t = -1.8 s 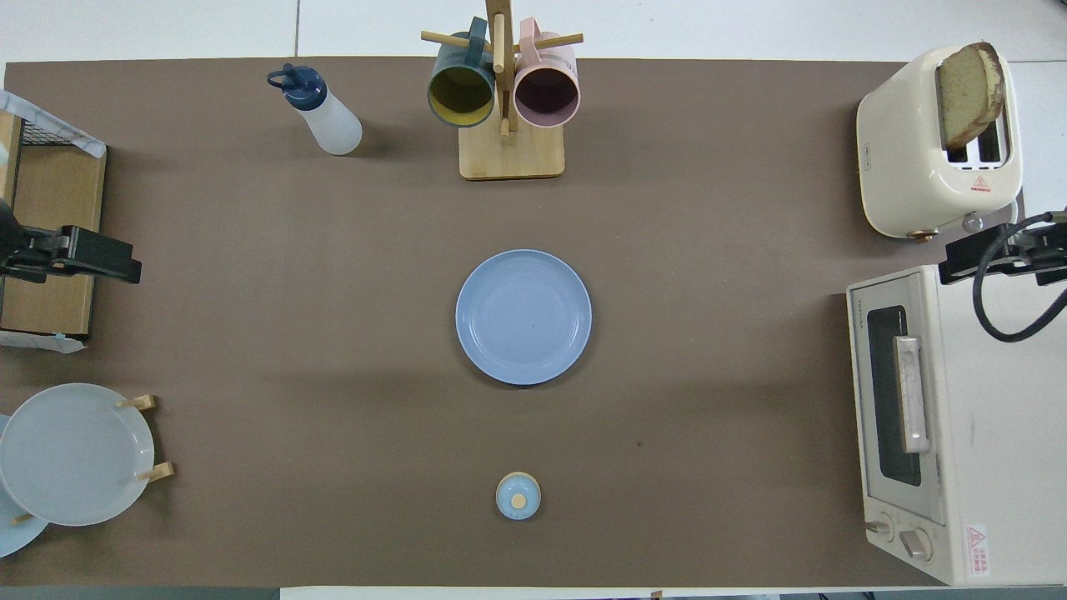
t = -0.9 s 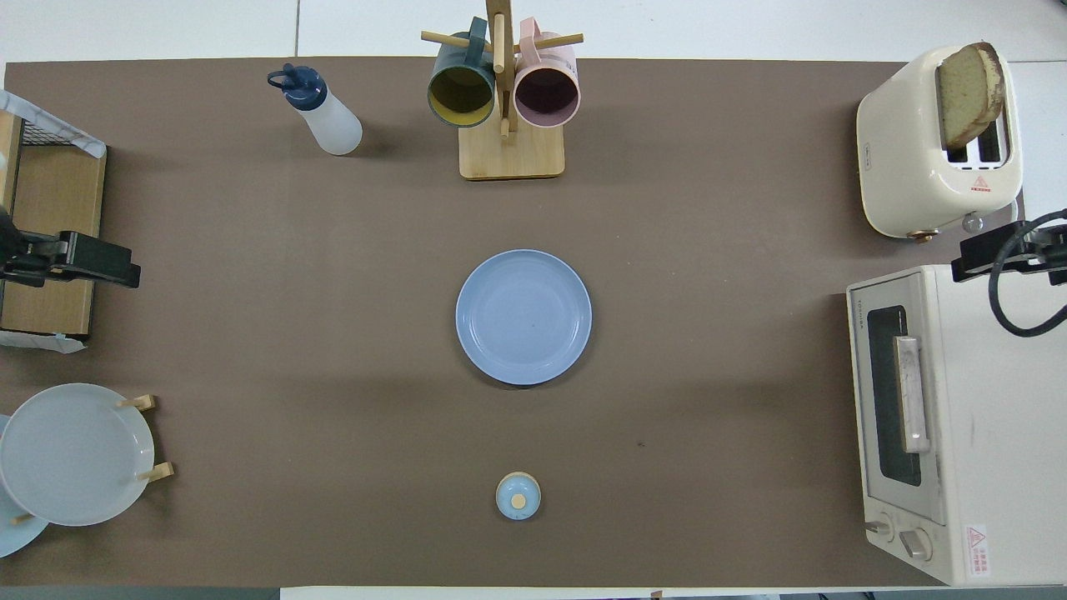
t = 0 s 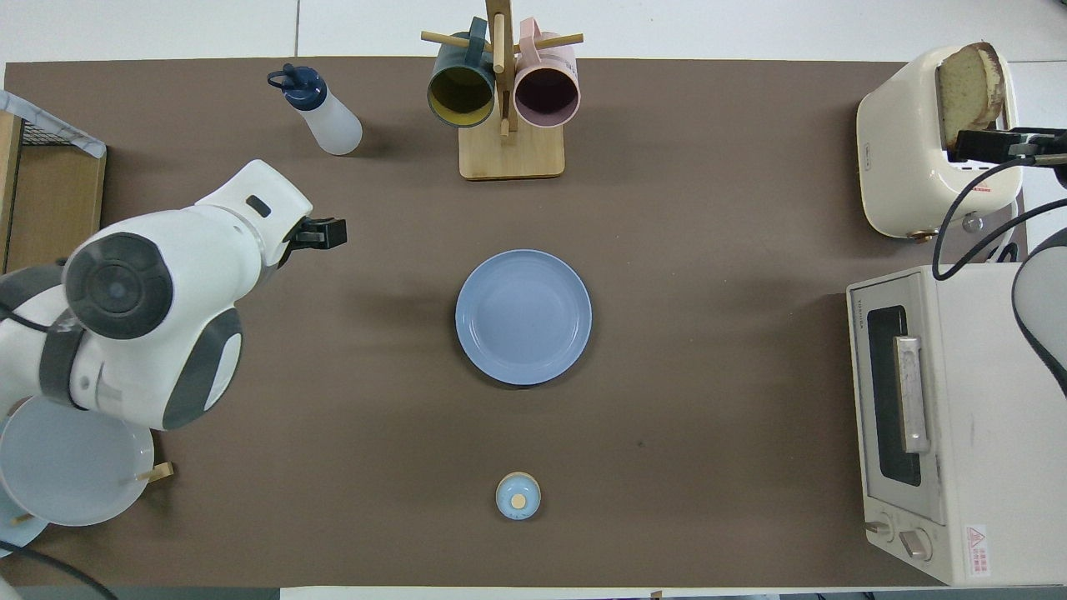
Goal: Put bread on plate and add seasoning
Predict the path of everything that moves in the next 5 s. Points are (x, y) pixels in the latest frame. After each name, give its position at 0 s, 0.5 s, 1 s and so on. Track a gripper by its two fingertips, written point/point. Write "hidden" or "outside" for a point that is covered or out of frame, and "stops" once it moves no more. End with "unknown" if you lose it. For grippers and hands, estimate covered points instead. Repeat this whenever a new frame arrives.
slice of bread: (969, 98) (969, 98) (969, 98) (967, 102) (988, 104) (920, 89) (772, 191) (666, 249) (555, 300) (510, 308) (507, 306)
seasoning bottle with blue cap: (323, 113) (323, 113) (323, 113) (323, 113) (323, 113) (323, 113) (322, 112) (317, 104) (301, 93) (273, 100) (283, 148)
robot's left gripper: (326, 222)/(256, 224) (365, 180)/(303, 185) (360, 137)/(301, 146) (355, 118)/(297, 127) (356, 117)/(298, 127) (355, 119)/(298, 129) (352, 117)/(302, 126) (330, 100)/(301, 107) (310, 93)/(285, 98) (275, 104)/(246, 103) (294, 177)/(264, 169)
robot's right gripper: (1050, 139)/(964, 139) (1014, 88)/(939, 97) (1012, 87)/(962, 91) (986, 101)/(978, 102) (1027, 94)/(1021, 94) (945, 67)/(938, 69) (779, 178)/(773, 180) (638, 266)/(632, 267) (544, 291)/(539, 291) (518, 296)/(513, 297) (514, 301)/(510, 301)

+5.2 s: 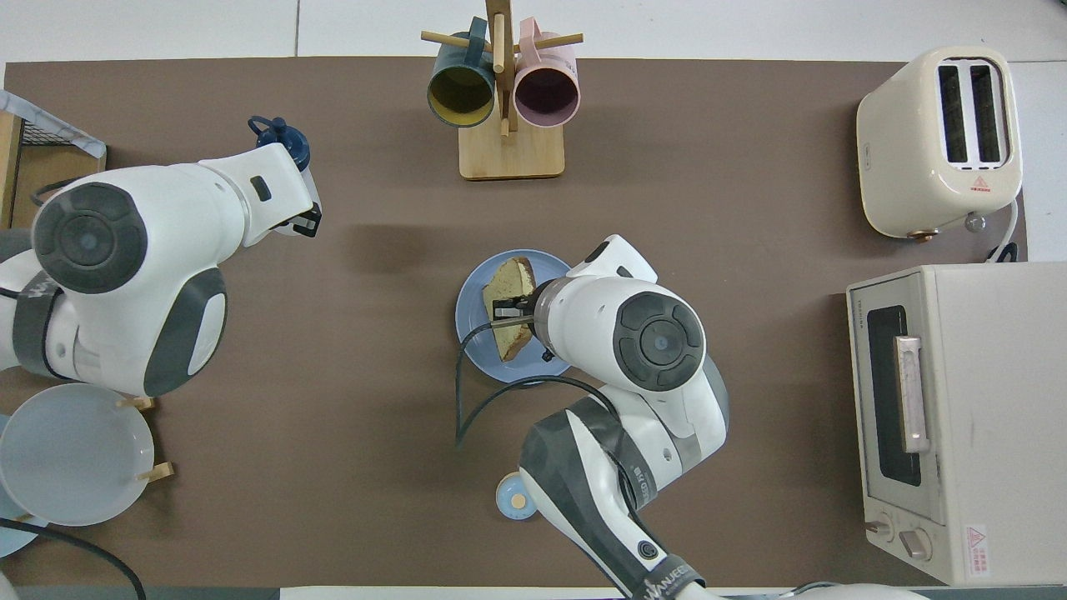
slice of bread: (509, 305) (527, 313) (530, 315) (532, 315) (532, 315) (532, 315) (532, 315) (532, 315) (532, 315) (532, 315) hidden
seasoning bottle with blue cap: (292, 172) (229, 247) (240, 315) (265, 355) (284, 369) stops
robot's left gripper: (298, 198)/(269, 187) (229, 270)/(206, 247) (220, 341)/(208, 311) (252, 380)/(246, 347) (271, 391)/(267, 357) stops
robot's right gripper: (529, 303)/(524, 303) (560, 311)/(555, 311) (579, 308)/(535, 309) (589, 301)/(526, 306) (523, 323)/(460, 315) (428, 355)/(373, 347) (359, 369)/(299, 364) (337, 356)/(292, 352) (332, 357)/(295, 354) (319, 357)/(307, 356) (316, 356)/(311, 355)

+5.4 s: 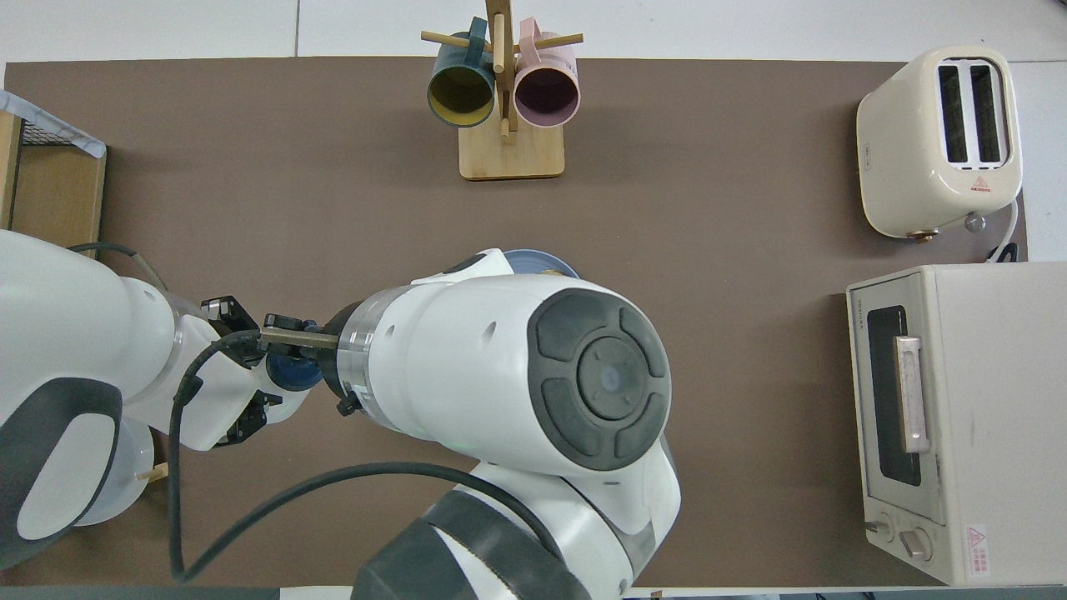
seasoning bottle with blue cap: (285, 373) (286, 375) (284, 371) (270, 327) (280, 251) (294, 175) (314, 163) (325, 161) (328, 160) (328, 159) (328, 152)
robot's left gripper: (271, 396)/(268, 362) (271, 396)/(268, 362) (270, 395)/(266, 361) (256, 347)/(244, 316) (282, 268)/(257, 249) (308, 181)/(280, 174) (326, 164)/(300, 161) (337, 170)/(312, 166) (341, 167)/(316, 164) (339, 165)/(317, 162) (352, 171)/(298, 164)
robot's right gripper: (319, 346)/(314, 345) (333, 332)/(321, 329) (518, 290)/(439, 271) (864, 265)/(770, 263) (948, 290)/(858, 287) (996, 273)/(902, 275) (991, 274)/(898, 277) (999, 274)/(907, 275) (1005, 273)/(913, 273) (1018, 271)/(925, 269) (1020, 271)/(927, 269)

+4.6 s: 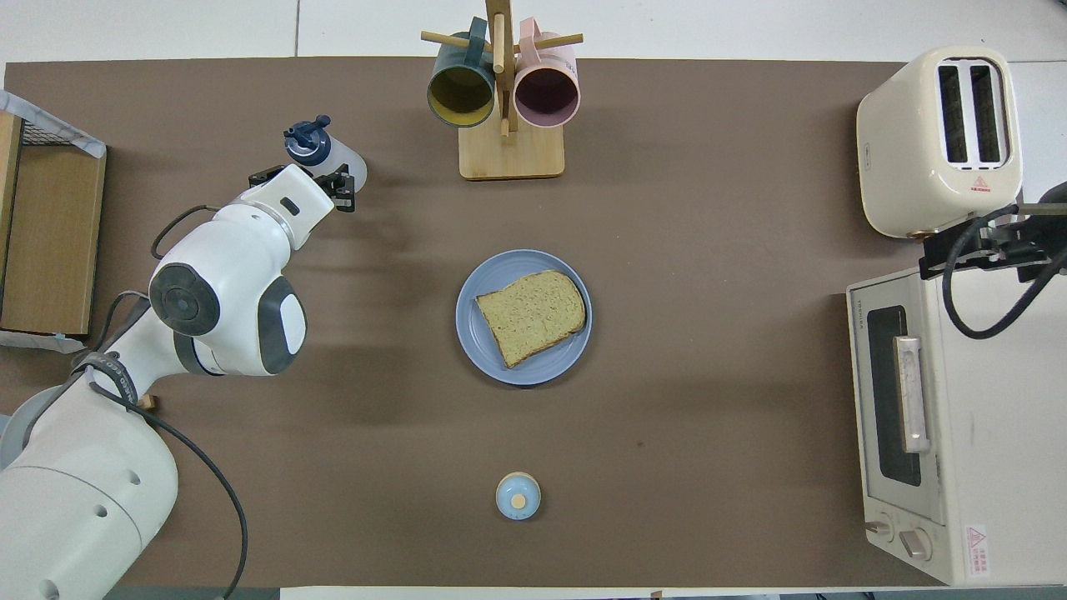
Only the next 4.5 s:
robot's left gripper: (342, 166)/(314, 162) (352, 171)/(298, 164) (350, 200)/(291, 191) (359, 275)/(294, 259) (322, 294)/(241, 280) (95, 328)/(5, 303) (30, 348)/outside (34, 304)/outside (115, 281)/(23, 273) (123, 291)/(33, 287)

